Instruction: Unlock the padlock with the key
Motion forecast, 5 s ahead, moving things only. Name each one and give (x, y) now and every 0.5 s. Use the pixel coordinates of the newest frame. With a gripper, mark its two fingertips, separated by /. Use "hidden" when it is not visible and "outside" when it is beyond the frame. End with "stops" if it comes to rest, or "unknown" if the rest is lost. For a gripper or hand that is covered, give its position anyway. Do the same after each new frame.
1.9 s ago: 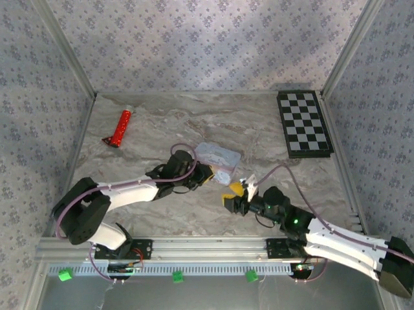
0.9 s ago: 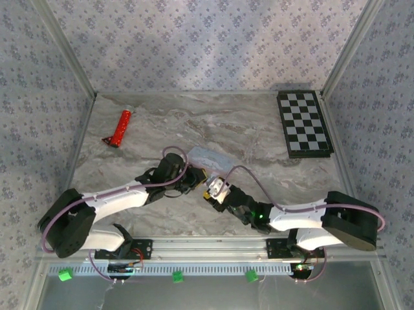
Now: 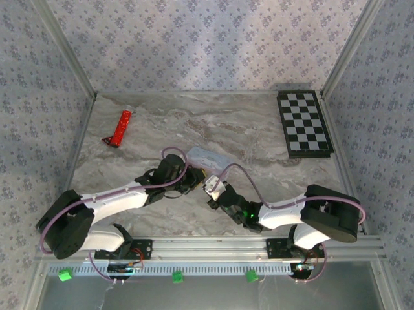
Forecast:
light blue tin box: (209, 166) (211, 165) (219, 168) (226, 167) (233, 166) (227, 163) (214, 168) (213, 169) stops
small black padlock: hidden (208, 184) (213, 188) (218, 186) (222, 184) (228, 181) (224, 183) (221, 183) (221, 183) stops
robot's left gripper: (204, 179)/(206, 177) (206, 181)/(207, 179) (203, 184)/(208, 180) (196, 168)/(207, 163) (207, 161)/(222, 161) (197, 167)/(209, 163) (190, 185)/(201, 178) stops
robot's right gripper: (207, 183)/(208, 182) (208, 186)/(208, 186) (217, 195)/(217, 195) (221, 196)/(221, 196) (226, 199)/(226, 199) (236, 194)/(236, 194) (228, 197)/(228, 197) (222, 200)/(226, 200) (222, 196)/(227, 196) (227, 194)/(236, 193) (221, 191)/(229, 190)

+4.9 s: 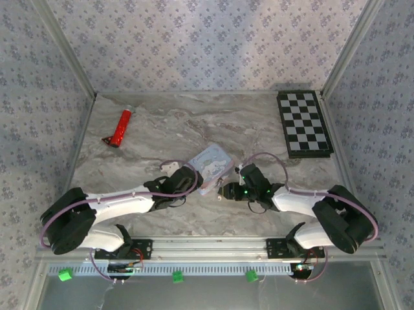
light blue tin box: (210, 168) (208, 167) (208, 167) (208, 168) (207, 168) (206, 167) (204, 167) stops
small black padlock: (220, 186) (215, 186) (213, 188) (213, 189) (216, 187) (225, 185) (240, 188) (254, 192) stops
small silver key: (219, 197) (216, 196) (212, 196) (210, 196) (211, 196) hidden hidden hidden (263, 189) stops
robot's left gripper: (187, 185)/(198, 177) (187, 185)/(198, 177) (186, 184)/(196, 177) (185, 185)/(196, 177) (185, 185)/(195, 178) (184, 184)/(194, 176) (161, 174)/(174, 167) (133, 177)/(150, 168) (120, 177)/(142, 167) (105, 162)/(129, 153) (115, 157)/(138, 155)
robot's right gripper: (224, 192)/(232, 192) (216, 187)/(219, 187) (213, 190)/(218, 190) (214, 191)/(216, 192) (217, 188)/(218, 188) (227, 180)/(227, 181) (252, 187)/(252, 187) (257, 190)/(258, 191) (261, 186)/(271, 192) (286, 162)/(305, 170) (279, 156)/(300, 157)

